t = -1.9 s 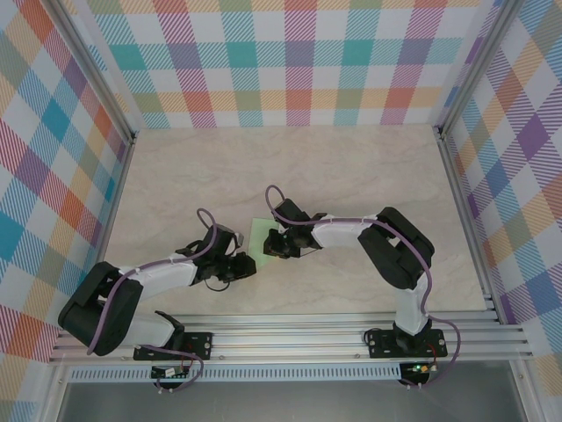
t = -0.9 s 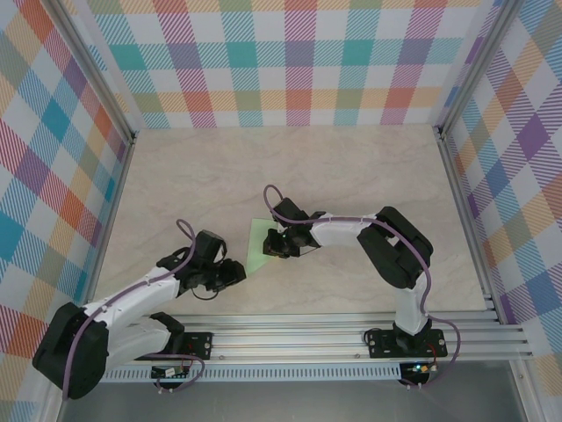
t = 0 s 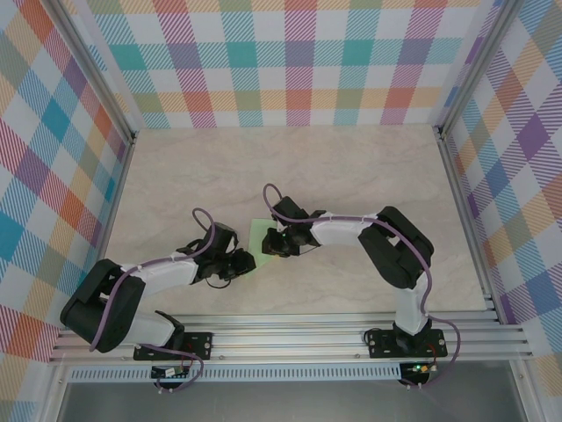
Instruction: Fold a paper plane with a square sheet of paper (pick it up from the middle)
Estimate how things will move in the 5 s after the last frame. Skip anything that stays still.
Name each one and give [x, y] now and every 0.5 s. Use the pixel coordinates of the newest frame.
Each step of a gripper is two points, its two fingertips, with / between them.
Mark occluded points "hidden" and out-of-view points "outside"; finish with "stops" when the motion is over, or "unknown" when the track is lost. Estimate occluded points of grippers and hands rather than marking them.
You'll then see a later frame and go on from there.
robot's left gripper: [248, 268]/[253, 266] [248, 268]/[253, 266] [248, 268]/[250, 267] [248, 268]/[250, 267] [250, 268]/[252, 267] [250, 268]/[252, 267] [250, 268]/[252, 267] [250, 268]/[252, 267] [250, 268]/[252, 267] [247, 272]/[252, 269] [260, 266]/[264, 263]
robot's right gripper: [265, 251]/[269, 252] [258, 256]/[260, 256] [261, 257]/[264, 258] [274, 246]/[277, 248] [279, 240]/[282, 241] [258, 260]/[261, 261] [258, 264]/[261, 265] [276, 248]/[279, 249] [264, 249]/[268, 250] stops

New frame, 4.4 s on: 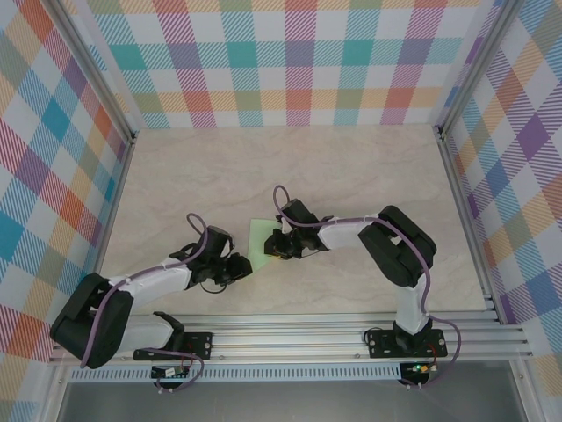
robot's left gripper: [246, 273]/[250, 271] [258, 266]/[263, 264] [257, 270]/[261, 268] [241, 282]/[248, 278] [239, 266]/[247, 262] [246, 261]/[250, 259] [241, 258]/[252, 255] [243, 268]/[257, 270] [247, 262]/[260, 265] [249, 263]/[256, 265] [254, 266]/[255, 266]
robot's right gripper: [265, 253]/[268, 254] [265, 253]/[268, 254] [265, 253]/[268, 254] [265, 254]/[268, 255] [270, 241]/[278, 243] [269, 246]/[279, 249] [263, 245]/[267, 246] [262, 244]/[266, 245] [261, 243]/[266, 244] [263, 244]/[267, 246] [268, 244]/[274, 246]

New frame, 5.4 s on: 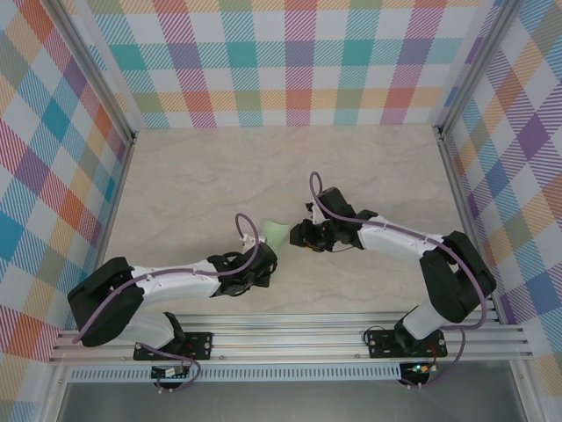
light green folded paper: [272, 244] [263, 244] [257, 246] [261, 243] [271, 234] [289, 246] stops
robot's left gripper: [261, 268]/[262, 268] [251, 264]/[255, 264] [246, 269]/[250, 268] [250, 264]/[251, 264] [259, 247]/[259, 247] [274, 258]/[274, 258] [277, 263]/[283, 265] [283, 262]/[285, 263] [285, 271]/[286, 271] stops
robot's right gripper: [290, 242]/[298, 245] [280, 245]/[289, 248] [264, 244]/[270, 246] [272, 246]/[278, 247] [314, 233]/[321, 235] [327, 235]/[334, 237] [312, 243]/[319, 245] [310, 244]/[316, 247] [302, 247]/[312, 251] [289, 243]/[300, 247] [288, 242]/[296, 246]

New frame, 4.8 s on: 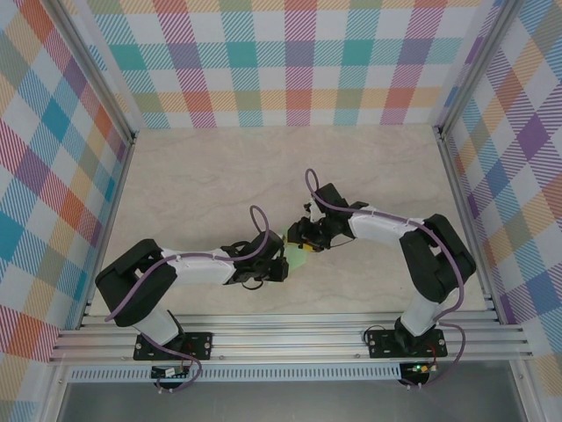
robot's left gripper: [283, 270]/[285, 271] [278, 268]/[285, 269] [272, 267]/[282, 269] [269, 272]/[282, 276] [270, 270]/[277, 272] [271, 270]/[274, 271] [272, 272]/[273, 272] [275, 270]/[276, 270] [276, 272]/[278, 272] [274, 272]/[279, 273] [270, 271]/[276, 272]
robot's right gripper: [288, 242]/[298, 247] [289, 243]/[296, 246] [287, 240]/[294, 243] [284, 238]/[291, 241] [284, 238]/[290, 241] [284, 238]/[290, 241] [287, 233]/[296, 236] [282, 251]/[286, 252] [275, 250]/[278, 251] [277, 247]/[280, 248] [276, 246]/[280, 247]

